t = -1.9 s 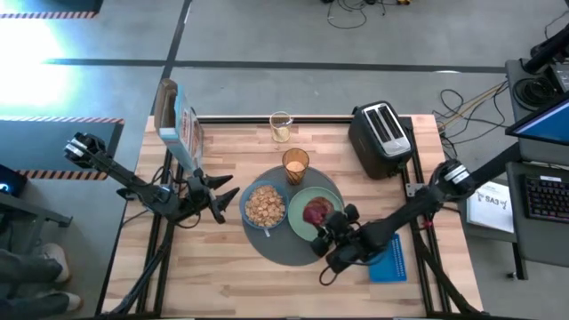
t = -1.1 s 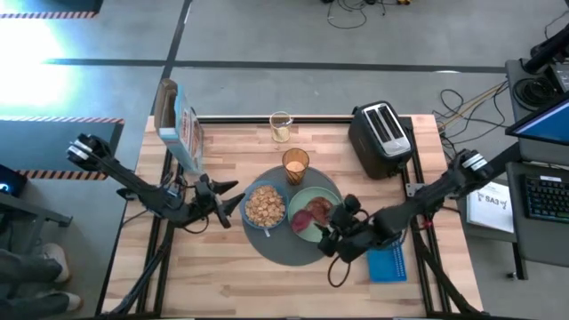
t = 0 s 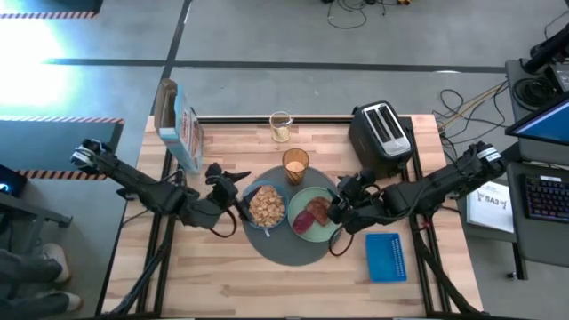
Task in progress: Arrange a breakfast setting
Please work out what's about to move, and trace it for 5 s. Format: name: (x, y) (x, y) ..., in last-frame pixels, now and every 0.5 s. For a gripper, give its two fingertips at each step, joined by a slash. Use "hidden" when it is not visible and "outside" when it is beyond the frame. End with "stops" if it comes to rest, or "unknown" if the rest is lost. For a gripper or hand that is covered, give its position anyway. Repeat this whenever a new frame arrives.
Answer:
spoon with lilac handle: (284, 125) (284, 125) (284, 125) (284, 125) (283, 125) (283, 125) (282, 123) (282, 122) (289, 129) (289, 155) (283, 164)
robot's left gripper: (251, 172)/(260, 185) (245, 170)/(254, 183) (241, 165)/(251, 177) (241, 165)/(251, 177) (238, 162)/(248, 173) (237, 161)/(247, 172) (236, 160)/(247, 171) (236, 160)/(246, 171) (244, 167)/(253, 179) (259, 168)/(268, 180) (266, 168)/(274, 180)
robot's right gripper: (328, 190)/(337, 179) (318, 160)/(327, 151) (297, 123)/(304, 120) (287, 118)/(294, 115) (288, 120)/(296, 116) (288, 121)/(294, 118) (290, 118)/(291, 118) (293, 109)/(293, 109) (303, 113)/(303, 113) (291, 148)/(291, 148) (285, 165)/(285, 165)

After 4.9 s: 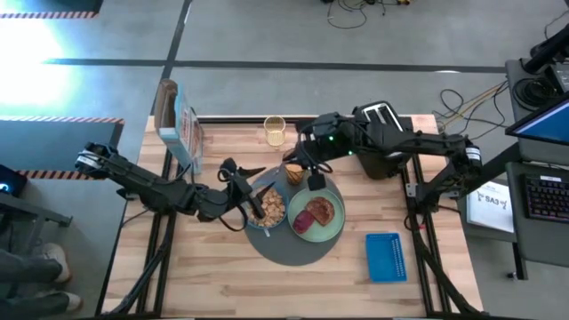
spoon with lilac handle: (284, 164) (282, 165) (281, 166) hidden (356, 207) (355, 210) (355, 214) stops
robot's left gripper: (265, 168)/(274, 181) (270, 172)/(276, 183) (272, 175)/(276, 184) (271, 174)/(276, 183) (271, 175)/(275, 183) (270, 176)/(274, 185) (269, 177)/(273, 185) (269, 177)/(273, 186) (268, 177)/(272, 186) (260, 177)/(264, 185) (257, 178)/(261, 187)
robot's right gripper: (286, 162)/(286, 162) (282, 170)/(282, 170) (284, 163)/(284, 163) (320, 168)/(320, 168) (349, 187)/(349, 187) (351, 209)/(351, 209) (351, 209)/(351, 209) (350, 202)/(350, 201) (346, 203)/(350, 199) (341, 199)/(345, 196) (339, 205)/(342, 202)

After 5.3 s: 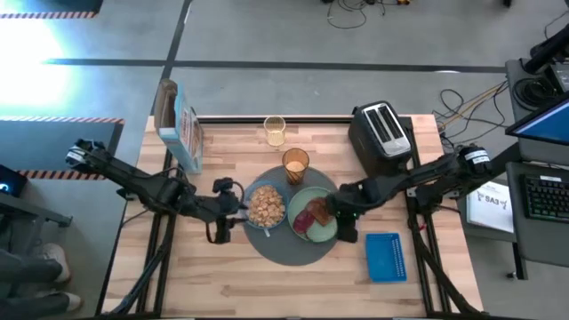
green plate: (317, 214) (316, 214) (315, 213) (316, 213) (309, 224) (297, 242) (280, 253) stops
brown toast slice: (320, 211) (319, 211) (318, 210) (320, 210) (313, 220) (301, 236) (284, 246) stops
dark purple food piece: (303, 221) (303, 221) (301, 220) (302, 220) (295, 230) (283, 247) (268, 260) (261, 260) stops
robot's left gripper: (249, 207)/(249, 216) (244, 211)/(245, 219) (244, 211)/(245, 219) (244, 210)/(245, 219) (243, 208)/(244, 217) (239, 198)/(240, 207) (234, 193)/(234, 202) (232, 191)/(232, 201) (230, 190)/(231, 200) (230, 186)/(231, 195) (221, 182)/(222, 191)
robot's right gripper: (337, 224)/(337, 219) (340, 235)/(337, 230) (333, 236)/(330, 230) (331, 240)/(330, 236) (322, 246)/(322, 246) (317, 268)/(317, 268) (300, 276)/(300, 276) (294, 279)/(293, 277) (295, 272)/(292, 264) (280, 211)/(286, 207) (276, 205)/(282, 203)

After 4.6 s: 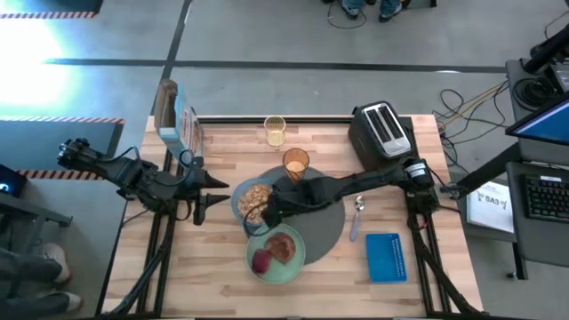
green plate: (276, 253) (276, 254) (276, 254) (277, 256) (280, 266) (283, 276) stops
blue bowl of cereal: (255, 203) (255, 203) (256, 203) (259, 205) (274, 212) (289, 219) (311, 216) (318, 214) (321, 212) stops
brown toast slice: (280, 247) (280, 248) (281, 248) (282, 251) (285, 261) (289, 270) stops
dark purple food piece: (261, 260) (261, 261) (261, 261) (262, 263) (264, 271) (266, 278) stops
robot's left gripper: (229, 186)/(230, 195) (219, 181)/(220, 190) (210, 177)/(210, 186) (204, 174)/(204, 184) (203, 174)/(202, 183) (203, 174)/(202, 183) (203, 174)/(202, 183) (203, 173)/(202, 183) (203, 173)/(202, 182) (219, 198)/(219, 206) (240, 230)/(239, 237)
robot's right gripper: (276, 208)/(282, 204) (276, 206)/(282, 204) (277, 205)/(282, 204) (279, 207)/(281, 206) (279, 207)/(279, 207) (309, 204)/(309, 204) (331, 201)/(331, 201) (337, 202)/(337, 202) (338, 201)/(343, 199) (324, 200)/(330, 196) (326, 213)/(331, 208)

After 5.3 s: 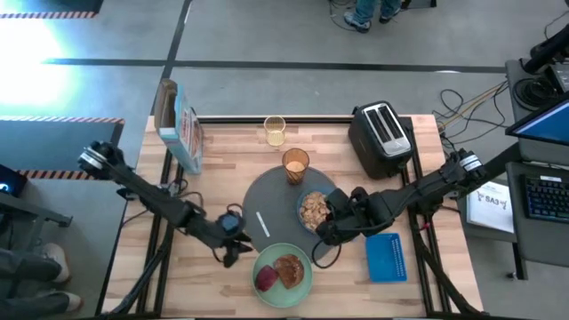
green plate: (283, 276) (283, 276) (283, 276) (280, 276) (276, 277) (274, 270) (272, 233) (268, 215) stops
brown toast slice: (289, 270) (289, 270) (289, 270) (286, 272) (284, 275) (281, 269) (280, 233) (276, 217) stops
dark purple food piece: (266, 278) (266, 278) (266, 278) (263, 275) (261, 272) (259, 263) (259, 229) (256, 222) stops
robot's left gripper: (250, 240)/(251, 248) (260, 241)/(263, 249) (258, 248)/(261, 255) (257, 253)/(259, 259) (260, 256)/(260, 256) (263, 240)/(263, 240) (261, 209)/(261, 209) (253, 185)/(253, 185) (253, 187)/(253, 187) (251, 189)/(253, 193) (251, 181)/(255, 189)
robot's right gripper: (328, 215)/(332, 211) (333, 216)/(337, 211) (334, 219)/(338, 214) (334, 219)/(337, 213) (334, 218)/(337, 214) (334, 218)/(337, 214) (335, 219)/(338, 215) (346, 214)/(350, 210) (346, 214)/(350, 210) (346, 214)/(350, 210) (361, 218)/(366, 216)

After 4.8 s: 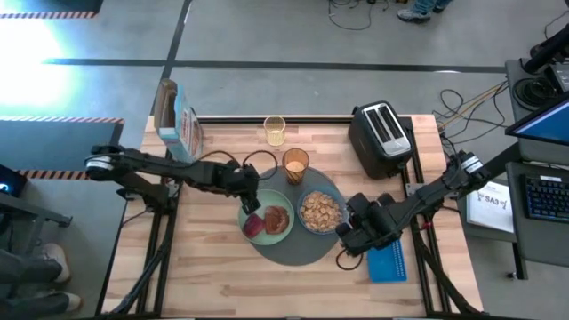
blue bowl of cereal: (320, 210) (320, 210) (320, 210) (320, 210) (320, 210) (320, 210) (320, 210) (320, 210) (320, 210) (310, 209) (308, 209)
spoon with lilac handle: hidden hidden hidden (357, 218) (357, 218) (357, 218) (356, 219) (355, 220) (354, 221) (345, 222) (341, 223)
robot's left gripper: (251, 185)/(255, 193) (251, 188)/(253, 197) (244, 198)/(245, 208) (243, 200)/(244, 210) (242, 198)/(243, 208) stops
robot's right gripper: (356, 217)/(360, 214) (363, 220)/(368, 218) (359, 222)/(364, 221) (356, 217)/(361, 216) (356, 217)/(362, 216) (351, 217)/(358, 218) (348, 221)/(355, 221) (351, 224)/(357, 224) (352, 225)/(355, 225) (338, 226)/(340, 226) (335, 229)/(339, 228)

